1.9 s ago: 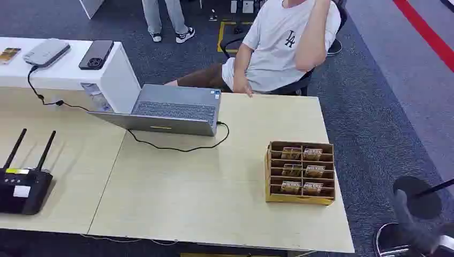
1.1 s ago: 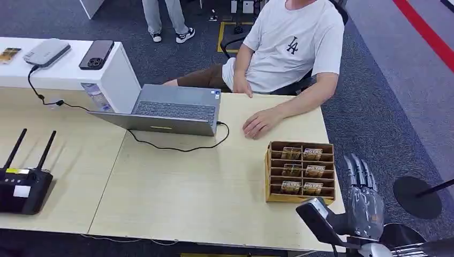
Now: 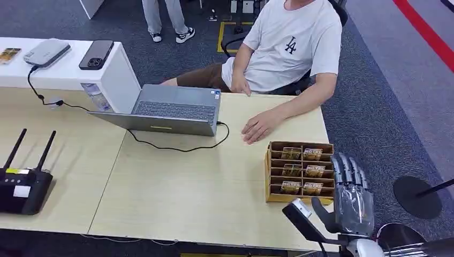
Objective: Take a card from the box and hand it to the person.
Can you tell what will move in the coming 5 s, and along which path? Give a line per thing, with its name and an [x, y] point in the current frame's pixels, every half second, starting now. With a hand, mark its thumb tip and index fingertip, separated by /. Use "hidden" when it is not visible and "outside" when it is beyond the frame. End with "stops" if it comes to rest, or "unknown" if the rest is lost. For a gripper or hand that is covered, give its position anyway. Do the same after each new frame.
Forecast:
robot hand: [314, 199]/[333, 158] [313, 195]/[323, 163] [312, 194]/[319, 166] [311, 192]/[316, 173] [318, 193]/[320, 177] [318, 194]/[322, 179] [313, 194]/[316, 178] [308, 193]/[311, 175] [306, 190]/[308, 172] [304, 187]/[306, 170] [305, 186]/[306, 169]

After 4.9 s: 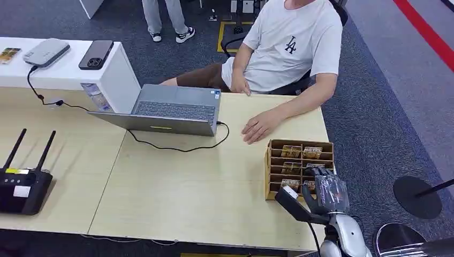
robot hand: [304, 186]/[305, 170] [310, 187]/[312, 166] [308, 190]/[310, 168] [306, 193]/[307, 176] [306, 193]/[307, 179] [307, 192]/[307, 180] [307, 191]/[308, 182] [308, 192]/[309, 180] [311, 193]/[313, 180] stops
human hand on the left: [250, 91]/[249, 96] [250, 91]/[249, 96] [250, 91]/[249, 96] [250, 91]/[249, 96] [243, 88]/[241, 93] [234, 85]/[232, 90] [226, 82]/[222, 87] [217, 80]/[211, 87] [212, 79]/[204, 87] stops

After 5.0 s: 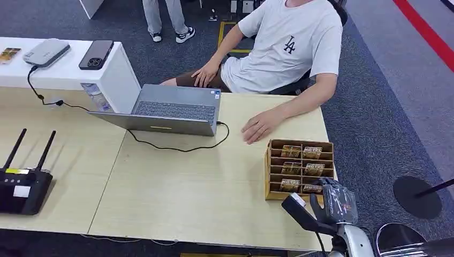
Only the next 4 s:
gold hotel card: [312, 190] [313, 192] [314, 191] [317, 184] [320, 170] [315, 144] [307, 130] [294, 128] [287, 128]
robot hand: [313, 195]/[314, 183] [314, 192]/[314, 187] [317, 192]/[316, 187] [323, 186]/[321, 181] [329, 173]/[326, 167] [327, 147]/[324, 143] [316, 133]/[314, 128] [301, 132]/[299, 128] [295, 133]/[294, 128]
human hand on the right: [247, 124]/[242, 131] [248, 123]/[243, 129] [248, 123]/[243, 132] [263, 117]/[255, 131] [288, 109]/[274, 128] [305, 108]/[286, 130] [310, 110]/[287, 128] [301, 109]/[278, 119] [297, 110]/[276, 120]

